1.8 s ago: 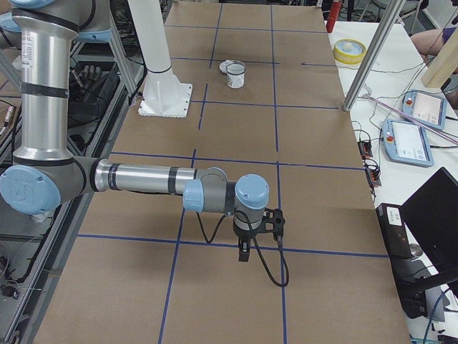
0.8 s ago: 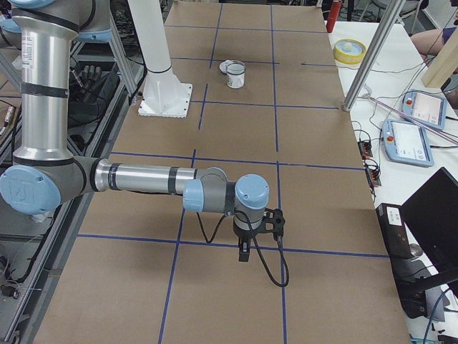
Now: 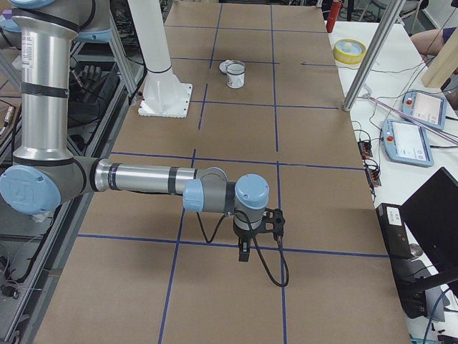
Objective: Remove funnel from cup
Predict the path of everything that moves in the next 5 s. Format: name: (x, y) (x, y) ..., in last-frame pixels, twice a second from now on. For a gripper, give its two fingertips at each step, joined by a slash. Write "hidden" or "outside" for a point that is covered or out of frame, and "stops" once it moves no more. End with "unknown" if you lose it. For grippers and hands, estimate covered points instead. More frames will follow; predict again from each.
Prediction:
clear funnel: (235, 71) (235, 71) (235, 71) (235, 71) (235, 71) (235, 71) (235, 71) (235, 66) (237, 59) (258, 53) (275, 53)
robot's left gripper: (262, 1)/(265, 6) (265, 12)/(270, 15) (256, 33)/(264, 37) (246, 49)/(253, 56) (241, 61)/(248, 68) (236, 69)/(243, 76) (236, 72)/(240, 77) (238, 74)/(238, 74) (245, 59)/(245, 59) (267, 47)/(268, 47) (291, 49)/(291, 49)

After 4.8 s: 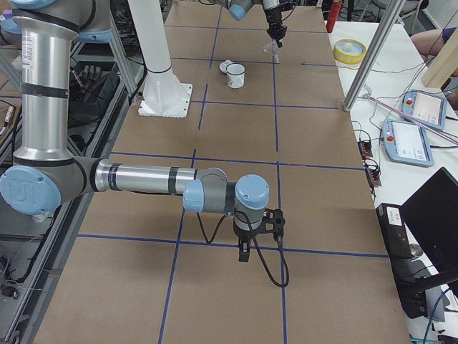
clear funnel: (271, 49) (280, 57) (288, 65) (292, 71) stops
robot's left gripper: (280, 50)/(281, 50) (301, 53)/(301, 53) (298, 63)/(298, 62) (295, 66)/(296, 66) (293, 69)/(293, 69) (291, 71)/(295, 68) (275, 63)/(285, 59) (251, 51)/(260, 52) (231, 55)/(241, 61) (224, 59)/(235, 65) (224, 61)/(234, 66)

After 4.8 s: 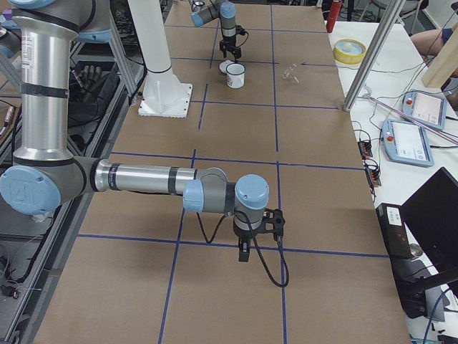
white lid with knob: (228, 67) (228, 67) (228, 67) (230, 63) (233, 55) (235, 49) (234, 56) (232, 63) stops
robot's left gripper: (224, 60)/(235, 65) (224, 62)/(233, 67) (226, 64)/(231, 67) (226, 64)/(230, 66) (229, 48)/(233, 49) (233, 47)/(237, 49) (232, 56)/(237, 59) (229, 61)/(234, 63) stops

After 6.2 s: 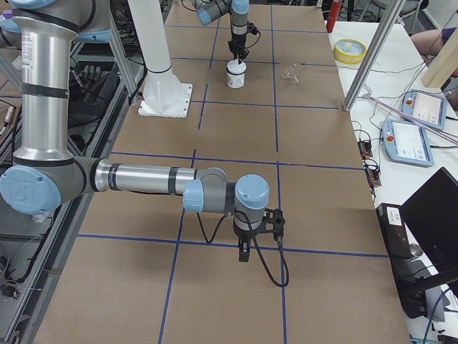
robot's left gripper: (234, 63)/(238, 66) (234, 63)/(238, 66) (234, 64)/(238, 67) (233, 63)/(239, 68) (238, 53)/(247, 60) (254, 33)/(258, 40) (264, 8)/(264, 15) outside outside stops

